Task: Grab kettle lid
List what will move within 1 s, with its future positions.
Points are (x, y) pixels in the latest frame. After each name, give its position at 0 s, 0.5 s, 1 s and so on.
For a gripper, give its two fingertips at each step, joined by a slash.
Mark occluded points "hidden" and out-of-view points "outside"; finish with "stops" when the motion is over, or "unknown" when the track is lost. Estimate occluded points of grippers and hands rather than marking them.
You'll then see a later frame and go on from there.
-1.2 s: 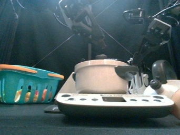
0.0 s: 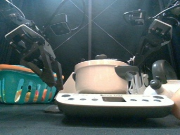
left gripper: (53, 87)/(61, 90) (55, 98)/(63, 99) (54, 105)/(60, 104)

